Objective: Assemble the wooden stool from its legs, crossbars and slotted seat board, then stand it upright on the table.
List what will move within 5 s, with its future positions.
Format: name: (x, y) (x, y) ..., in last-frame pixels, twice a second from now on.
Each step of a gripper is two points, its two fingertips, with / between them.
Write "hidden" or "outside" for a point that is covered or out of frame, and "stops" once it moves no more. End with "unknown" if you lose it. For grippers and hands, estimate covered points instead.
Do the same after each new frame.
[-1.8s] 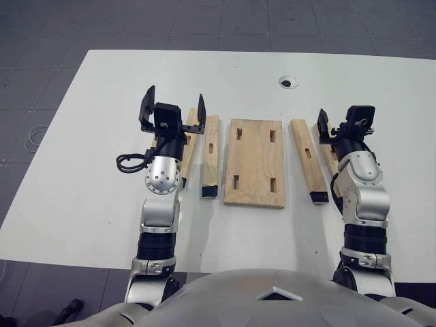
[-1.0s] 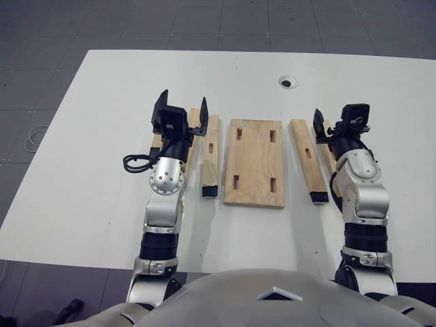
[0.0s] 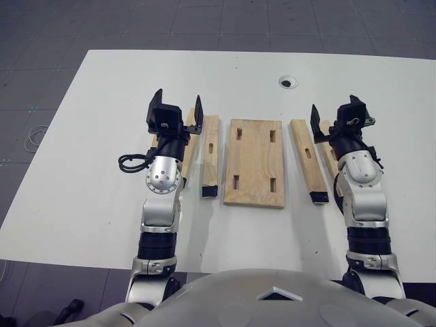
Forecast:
short wooden crossbar with black ends: hidden hidden hidden (349, 155) (320, 99) (285, 62) (270, 51) (265, 46) (262, 50) stops
left gripper: (161, 89)/(198, 95) (160, 92)/(197, 98) (159, 95)/(196, 101) (158, 98)/(196, 104) (188, 60)/(221, 60) (238, 43)/(257, 39) (263, 46)/(275, 41) (274, 37)/(288, 32) (279, 27)/(293, 23) (276, 31)/(288, 29) (268, 34)/(278, 32)
right gripper: (313, 104)/(351, 95) (324, 124)/(354, 117) (335, 145)/(356, 140) (346, 165)/(359, 162) (317, 114)/(331, 110) (284, 84)/(299, 77) (271, 78)/(286, 68) (265, 74)/(282, 63) (263, 78)/(279, 67) (264, 78)/(279, 67) (263, 81)/(279, 70)

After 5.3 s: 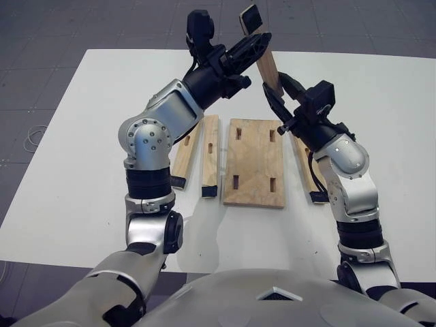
short wooden crossbar with black ends: (263, 54) (269, 61) (233, 60) (184, 96) (170, 117) (173, 117) (176, 119) (174, 121) (172, 124) (172, 126) (171, 127)
left gripper: (263, 35)/(271, 34) (268, 43)/(277, 42) (231, 44)/(240, 43) (179, 84)/(187, 82) (164, 105)/(172, 105) (167, 105)/(174, 104) (171, 108)/(178, 107) (169, 111)/(176, 110) (167, 113)/(174, 112) (167, 116)/(174, 115) (166, 116)/(173, 116)
right gripper: (263, 83)/(279, 72) (262, 83)/(281, 66) (281, 103)/(305, 82) (292, 118)/(317, 100) (290, 125)/(315, 109) (287, 127)/(311, 110) (286, 127)/(310, 110) (286, 127)/(310, 110) (286, 126)/(311, 110) stops

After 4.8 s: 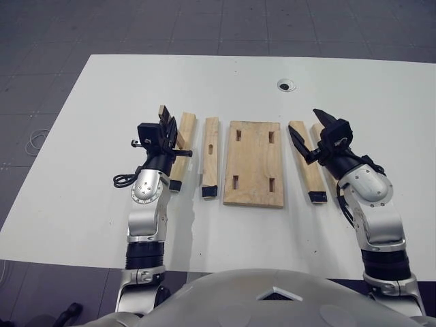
short wooden crossbar with black ends: (172, 128) (169, 126) (168, 124) (165, 123) stops
slotted wooden leg with black tip: (181, 151) (179, 149) (177, 146) (175, 146) stops
left gripper: (167, 117)/(174, 117) (164, 115)/(171, 115) (163, 113)/(170, 113) (155, 104)/(166, 104) (140, 102)/(158, 105) (105, 62)/(124, 64) (108, 29)/(122, 29) (128, 35)/(138, 34) (136, 49)/(146, 49) (144, 64)/(154, 63) (136, 87)/(153, 88)

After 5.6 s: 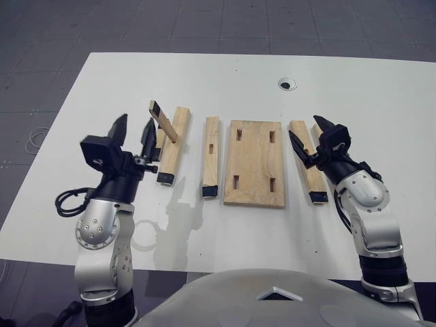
short wooden crossbar with black ends: (163, 122) (165, 122) (164, 122) (173, 122) (193, 89) (216, 49) (239, 8) (263, 0) (265, 3) stops
slotted wooden leg with black tip: (174, 145) (174, 145) (174, 145) (179, 145) (201, 113) (226, 74) (252, 34) (275, 36) (287, 43) (292, 46) (294, 46)
left gripper: (126, 114)/(152, 118) (151, 163)/(178, 167) (153, 166)/(181, 170) (162, 164)/(180, 167) (179, 135)/(193, 137) (197, 100)/(209, 100) (216, 65)/(226, 63) (235, 66)/(244, 63) (240, 79)/(249, 77) (241, 86)/(249, 85) (242, 87)/(249, 85)
right gripper: (289, 130)/(313, 116) (290, 128)/(315, 114) (290, 126)/(315, 111) (291, 125)/(316, 110) (285, 108)/(309, 92) (278, 88)/(299, 70) (271, 67)/(290, 48) (266, 66)/(283, 46) (260, 50)/(283, 31) (256, 44)/(280, 28) (256, 49)/(271, 39)

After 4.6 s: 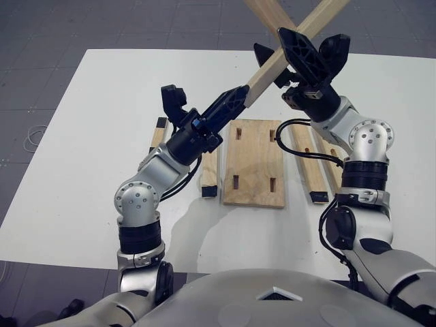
short wooden crossbar with black ends: (264, 5) (267, 6) (275, 5) (275, 5) (266, 29) (256, 52) (251, 76) (251, 100) (248, 105) (263, 107) (261, 109)
slotted wooden leg with black tip: (292, 46) (294, 46) (300, 43) (300, 43) (301, 51) (301, 60) (299, 72) (294, 89) (287, 95) (306, 107) (304, 103)
left gripper: (241, 87)/(249, 86) (242, 87)/(249, 85) (245, 83)/(253, 81) (248, 84)/(258, 83) (237, 86)/(249, 88) (226, 89)/(240, 92) (221, 94)/(237, 98) (225, 102)/(241, 108) (225, 104)/(241, 110) stops
right gripper: (255, 44)/(279, 28) (257, 50)/(269, 42) (262, 47)/(273, 40) (263, 48)/(275, 40) (265, 63)/(271, 64) (266, 79)/(267, 88) (269, 93)/(265, 109) (274, 106)/(267, 123) (272, 109)/(263, 127) (281, 119)/(271, 133) (281, 117)/(273, 134)

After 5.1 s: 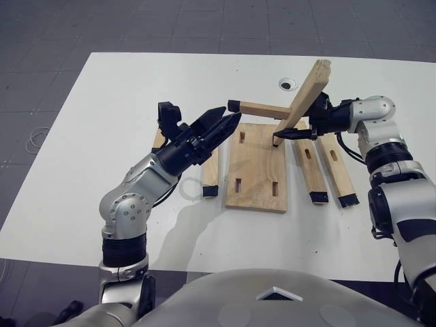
short wooden crossbar with black ends: (260, 110) (264, 105) (263, 107) (260, 106) (257, 105) (255, 104) (254, 104) (255, 103) (255, 103) (250, 102) (244, 102)
slotted wooden leg with black tip: (302, 102) (305, 100) (305, 102) (301, 100) (298, 98) (297, 98) (297, 98) (297, 98) (297, 98) (292, 96) (284, 93)
slotted wooden seat board: (258, 167) (255, 169) (254, 170) (253, 169) (251, 168) (249, 168) (246, 168) (246, 168) (246, 168) (244, 167) (242, 166)
slotted wooden leg with black tip: (309, 161) (309, 161) (309, 161) (309, 161) (309, 161) (309, 161) (309, 161) (309, 161) (309, 161) (306, 158) (302, 154)
left gripper: (225, 107)/(241, 113) (224, 109)/(240, 114) (224, 109)/(240, 114) (225, 110)/(240, 114) (225, 110)/(240, 114) (225, 110)/(240, 115) (224, 110)/(240, 115) (223, 110)/(240, 116) (205, 140)/(220, 155) (208, 166)/(221, 186) (216, 169)/(228, 190)
right gripper: (280, 117)/(273, 134) (277, 119)/(275, 134) (276, 121)/(274, 135) (274, 119)/(272, 135) (272, 117)/(269, 133) (271, 119)/(268, 137) (272, 121)/(267, 144) (281, 131)/(279, 154) (292, 148)/(289, 164) (279, 157)/(278, 168) (272, 151)/(270, 161)

